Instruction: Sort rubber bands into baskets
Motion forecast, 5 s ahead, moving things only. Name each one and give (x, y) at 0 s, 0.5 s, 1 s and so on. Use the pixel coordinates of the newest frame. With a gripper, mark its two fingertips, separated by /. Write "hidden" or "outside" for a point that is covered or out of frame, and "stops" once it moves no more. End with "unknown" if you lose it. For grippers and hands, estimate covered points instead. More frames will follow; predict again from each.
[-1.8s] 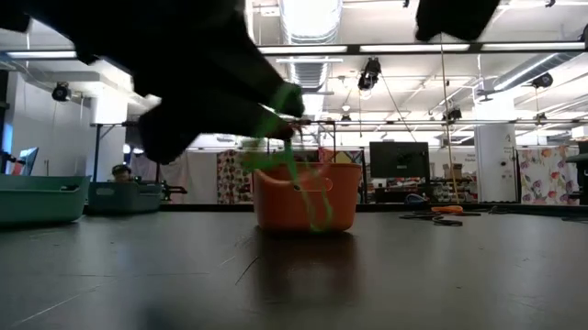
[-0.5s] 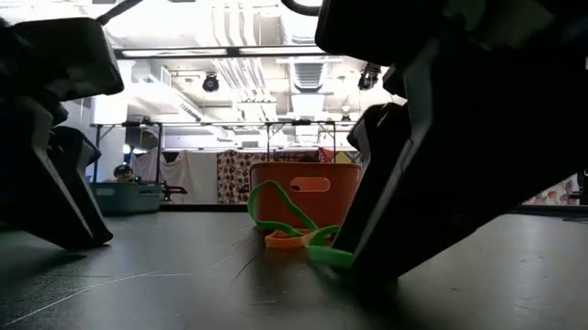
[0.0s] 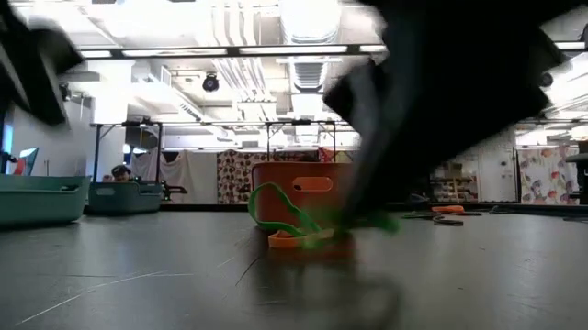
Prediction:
green rubber band: (354, 227) (136, 247) (118, 260) (105, 265) (131, 259) (83, 202) (32, 168) hidden hidden hidden hidden
green rubber band: (283, 211) (277, 227) stops
left gripper: (66, 121)/(55, 126) (10, 25)/(3, 32) (36, 134)/(26, 143) (70, 260)/(57, 271) (108, 258)/(86, 273) (86, 160)/(74, 168) (53, 132)/(45, 138) (18, 159)/(13, 163) (37, 149)/(31, 152) (92, 98)/(82, 103) (164, 85)/(143, 91)
right gripper: (338, 220)/(349, 225) (57, 228)/(70, 241) (127, 227)/(147, 242) (239, 192)/(266, 211) (325, 201)/(365, 208) (351, 164)/(384, 169) (385, 183)/(402, 188) (433, 198)/(444, 204) (438, 184)/(448, 190) (410, 159)/(421, 166) (394, 122)/(405, 130)

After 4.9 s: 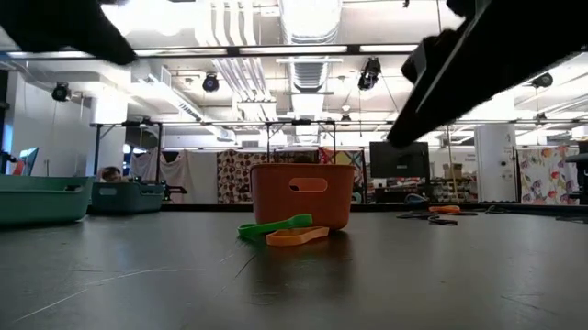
green rubber band: (277, 226) (277, 226) hidden (276, 230) (248, 237) (241, 238) (241, 238) (241, 238) (241, 239) (241, 240) hidden
orange rubber band: (300, 237) (300, 237) (301, 240) (303, 236) (291, 67) (314, 125) hidden hidden hidden hidden hidden
left gripper: (136, 58)/(123, 63) (274, 195)/(223, 200) (340, 237)/(295, 240) (312, 239)/(297, 243) (292, 56)/(284, 63) (306, 108)/(299, 111) (300, 175)/(293, 177) (287, 115)/(266, 133) (285, 154)/(266, 170) (286, 226)/(274, 233) (192, 210)/(182, 212)
right gripper: (389, 138)/(399, 146) (418, 57)/(428, 65) (484, 32)/(493, 39) outside outside outside outside (539, 4)/(548, 10) (519, 18)/(528, 25) (495, 35)/(504, 43) (492, 36)/(501, 44)

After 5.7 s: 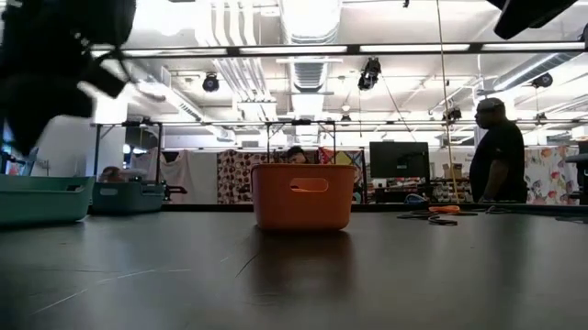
black rubber band: hidden hidden hidden hidden hidden hidden (478, 128) (293, 150) hidden hidden hidden
left gripper: (27, 156)/(19, 154) (40, 100)/(31, 108) (54, 45)/(43, 62) outside outside outside (100, 15)/(84, 8) (116, 24)/(114, 47) (167, 72)/(160, 92) (219, 126)/(208, 140) (261, 172)/(247, 181)
right gripper: (495, 31)/(504, 39) outside outside outside outside outside (471, 110)/(477, 111) (291, 131)/(296, 134) (283, 148)/(297, 151) (284, 147)/(304, 154) (305, 115)/(322, 128)

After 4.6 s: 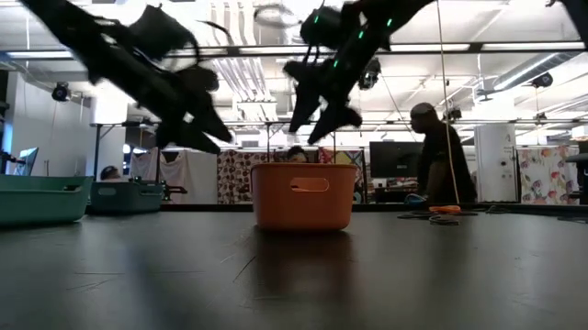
black rubber band: hidden hidden hidden hidden hidden (230, 188) (181, 189) hidden hidden hidden hidden
left gripper: (231, 140)/(219, 152) (269, 180)/(254, 188) (292, 206)/(277, 211) (287, 209)/(277, 212) (268, 194)/(263, 196) (232, 174)/(227, 175) (184, 182)/(178, 182) (146, 191)/(137, 190) (141, 183)/(129, 179) (155, 138)/(136, 137) (189, 101)/(174, 115)
right gripper: (291, 132)/(310, 144) (308, 110)/(326, 124) (320, 98)/(337, 113) (322, 97)/(340, 114) (320, 92)/(339, 113) (324, 90)/(340, 110) (334, 89)/(343, 106) (346, 86)/(350, 101) (373, 110)/(378, 119) (412, 176)/(434, 183) (415, 196)/(447, 205)

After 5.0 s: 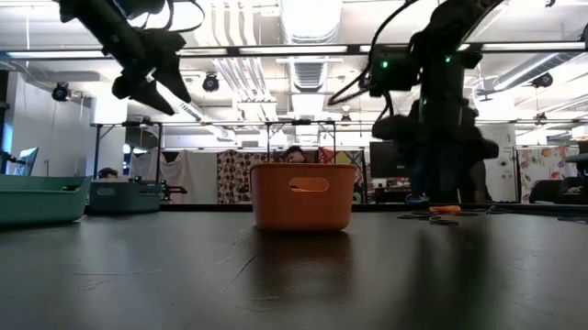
black rubber band: (430, 220) (430, 220) (411, 208) hidden hidden hidden hidden hidden hidden (253, 211) (223, 204)
left gripper: (189, 101)/(174, 115) (183, 103)/(169, 116) (187, 100)/(174, 112) (183, 55)/(176, 76) (197, 71)/(192, 93) (234, 137)/(229, 147) (266, 183)/(258, 187) (271, 200)/(264, 202) (271, 210)/(264, 212) (252, 207)/(247, 208) (217, 197)/(212, 198)
right gripper: (415, 196)/(447, 205) (424, 223)/(435, 223) (387, 184)/(393, 185) (313, 193)/(319, 194) (294, 179)/(305, 179) (316, 114)/(337, 122) (338, 71)/(363, 86) (351, 80)/(375, 92) (359, 86)/(383, 95) stops

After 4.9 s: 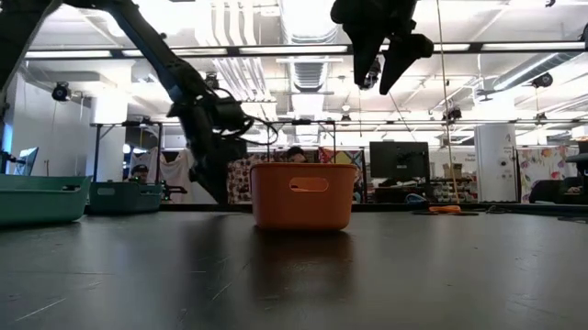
black rubber band: (233, 209) (180, 183) (146, 177) (119, 172) hidden hidden hidden hidden hidden hidden hidden
left gripper: (228, 204)/(222, 204) (175, 171)/(170, 171) (148, 174)/(143, 174) (130, 178)/(124, 178) (143, 184)/(133, 184) (157, 190)/(143, 190) (180, 124)/(171, 129) (187, 96)/(180, 107) (187, 96)/(180, 109) (189, 97)/(182, 111) (199, 93)/(192, 108)
right gripper: (358, 86)/(382, 94) (358, 86)/(382, 94) (358, 86)/(382, 94) (358, 86)/(382, 94) (359, 85)/(383, 92) (359, 84)/(383, 91) (371, 133)/(394, 135) (391, 174)/(410, 175) (407, 199)/(421, 200) (420, 216)/(429, 217) (421, 216)/(428, 217)

